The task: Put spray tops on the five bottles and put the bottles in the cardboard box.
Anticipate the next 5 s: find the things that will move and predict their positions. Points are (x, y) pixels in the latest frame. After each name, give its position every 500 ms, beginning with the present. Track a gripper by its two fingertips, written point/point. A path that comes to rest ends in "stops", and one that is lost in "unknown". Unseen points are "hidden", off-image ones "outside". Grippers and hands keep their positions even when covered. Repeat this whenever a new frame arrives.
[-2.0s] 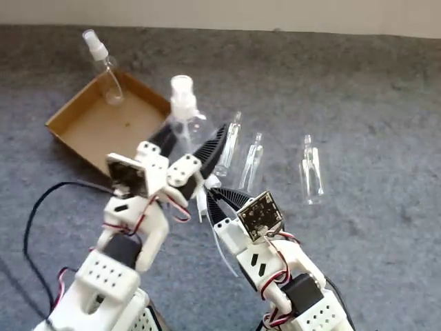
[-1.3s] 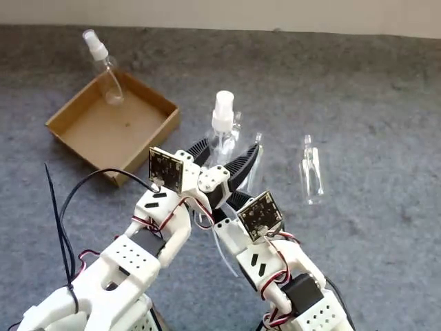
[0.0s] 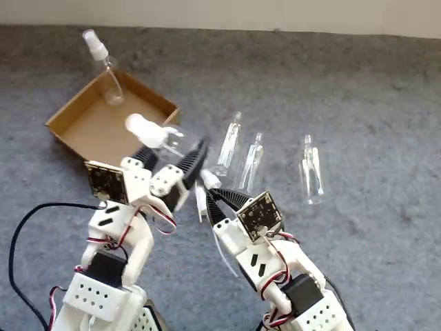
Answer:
clear bottle with spray top: (167, 141) (87, 123) (82, 112) (77, 102) (74, 97) (74, 100) (75, 103) stops
left gripper: (157, 139)/(207, 138) (74, 121)/(128, 110) (71, 109)/(116, 100) (68, 97)/(104, 90) (64, 92)/(95, 87) (64, 97)/(94, 92) (65, 99)/(95, 95) (63, 102)/(101, 98) (57, 109)/(108, 108) (65, 123)/(127, 124) (81, 141)/(154, 142)
right gripper: (206, 190)/(209, 188) (206, 190)/(209, 188) (206, 191)/(210, 189) (207, 192)/(210, 190) (207, 192)/(210, 191) (207, 192)/(210, 191) (207, 192)/(210, 191) (207, 192)/(210, 191) (207, 192)/(210, 191) (219, 187)/(223, 186) (240, 178)/(244, 176)

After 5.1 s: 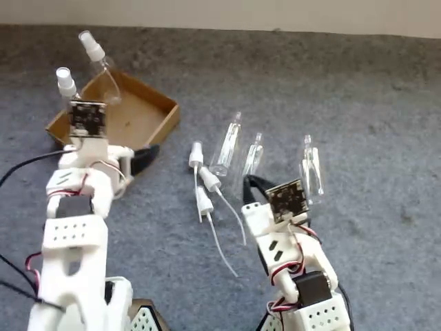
clear plastic bottle: (227, 146) (227, 146) (227, 146) (227, 146) (222, 146) (217, 145) (212, 145) (209, 146) (209, 146) (209, 146) (210, 141)
white spray top with tube: (196, 168) (196, 168) (196, 168) (196, 168) (195, 168) (194, 169) hidden hidden hidden hidden (178, 167)
left gripper: (85, 145)/(159, 146) (124, 170)/(206, 177) (145, 165)/(221, 178) (173, 145)/(232, 158) (184, 137)/(233, 148) (190, 133)/(230, 140) (191, 134)/(230, 142) (191, 139)/(231, 149) (191, 145)/(231, 156) (194, 150)/(230, 161) (198, 145)/(228, 153)
right gripper: (245, 176)/(248, 174) (271, 167)/(274, 165) (276, 164)/(280, 163) stops

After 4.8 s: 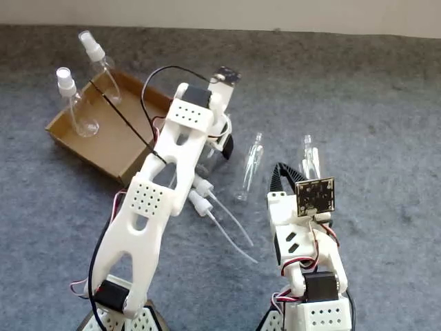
clear plastic bottle: (210, 146) (211, 134) (218, 119) (236, 91) (244, 69) (232, 57) (197, 121) (183, 170) (137, 172) (107, 176) (108, 177)
left gripper: (198, 150)/(228, 160) (198, 136)/(229, 143) (205, 121)/(237, 130) (218, 93)/(256, 102) (222, 67)/(271, 77) (214, 50)/(273, 62) (176, 116)/(236, 131) (165, 165)/(217, 179) (121, 171)/(167, 177) (92, 177)/(135, 178) (92, 178)/(136, 178)
right gripper: (277, 164)/(280, 163) (277, 164)/(280, 163) (277, 164)/(280, 163) (277, 164)/(280, 163) (277, 164)/(280, 163) (277, 164)/(280, 163) (277, 164)/(280, 163) (277, 164)/(280, 163) (274, 173)/(278, 172) (274, 187)/(278, 185) (277, 168)/(281, 166)

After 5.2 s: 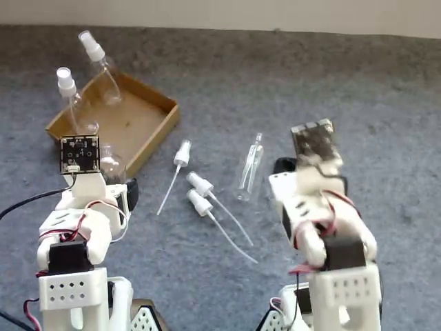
clear plastic bottle: (108, 177) (106, 177) (103, 178) (100, 177) (97, 176) (96, 175) (96, 175) (113, 178) (162, 192) (199, 211) (229, 219)
white spray top with tube: (212, 217) (212, 217) (212, 217) (212, 217) hidden hidden hidden (232, 185) (259, 161) (303, 153) (347, 135)
left gripper: (92, 178)/(136, 179) (90, 178)/(133, 178) (86, 179)/(129, 178) (83, 179)/(125, 177) (80, 178)/(122, 175) (79, 178)/(121, 174) (79, 178)/(121, 174) (97, 180)/(139, 180) (148, 188)/(188, 200) (188, 198)/(220, 227) (217, 201)/(251, 231)
right gripper: (278, 160)/(282, 159) (237, 182)/(245, 176) (207, 200)/(220, 189) (194, 208)/(209, 195) (194, 207)/(206, 196) (195, 203)/(205, 195) (195, 199)/(205, 190) (210, 172)/(221, 163) (239, 140)/(258, 133) (294, 124)/(316, 125) (356, 107)/(373, 117)

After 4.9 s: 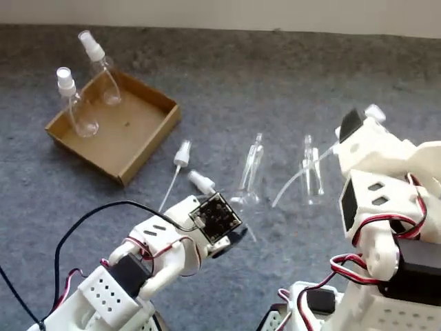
clear plastic bottle: (225, 217) (245, 226) (240, 217) (239, 216) (240, 214) (241, 210) (238, 206) (235, 204) (224, 191) (211, 175) (200, 165)
white spray top with tube: (346, 137) (351, 129) (342, 134) (329, 142) (306, 160) (279, 179) (266, 187) (259, 189) (244, 172) (226, 151) (213, 136)
left gripper: (213, 199)/(247, 228) (234, 208)/(266, 243) (229, 198)/(263, 229) (228, 197)/(263, 228) (229, 195)/(264, 225) (230, 190)/(266, 220) (227, 186)/(263, 216) (224, 184)/(259, 216) (211, 172)/(250, 198) (195, 157)/(240, 175) (182, 147)/(232, 160)
right gripper: (355, 109)/(372, 119) (362, 99)/(379, 110) (351, 104)/(367, 114) (343, 109)/(360, 122) (315, 129)/(333, 139) (280, 152)/(299, 157) (267, 164)/(288, 167) (259, 167)/(281, 170) (265, 167)/(287, 169) (273, 165)/(296, 165) (270, 168)/(289, 167)

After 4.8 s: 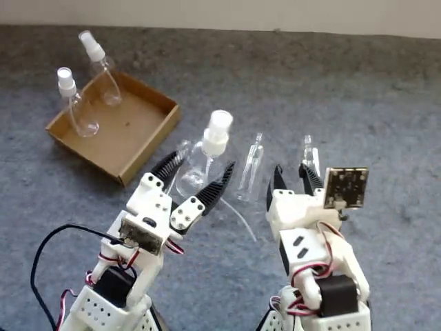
clear plastic bottle: (203, 165) (195, 165) (194, 165) (201, 167) (205, 168) (209, 170) (210, 171) (212, 175) (214, 179) (215, 181) (210, 178)
white spray top with tube: (216, 138) (210, 134) (204, 132) (201, 133) (200, 132) (198, 130) (201, 132) (207, 137) (191, 157) (176, 169) (173, 163)
left gripper: (185, 148)/(234, 161) (177, 146)/(229, 157) (175, 146)/(229, 156) (181, 150)/(236, 159) (187, 154)/(242, 163) (192, 158)/(247, 166) (192, 161)/(246, 169) (193, 164)/(247, 174) (194, 168)/(248, 177) (194, 169)/(248, 178) (187, 168)/(240, 173)
right gripper: (278, 164)/(302, 163) (259, 173)/(270, 172) (243, 175)/(247, 174) (235, 172)/(239, 171) (228, 178)/(233, 177) (222, 185)/(226, 183) (226, 181)/(230, 179) (230, 179)/(234, 178) (242, 171)/(246, 170) (250, 164)/(254, 163) (249, 163)/(253, 161)

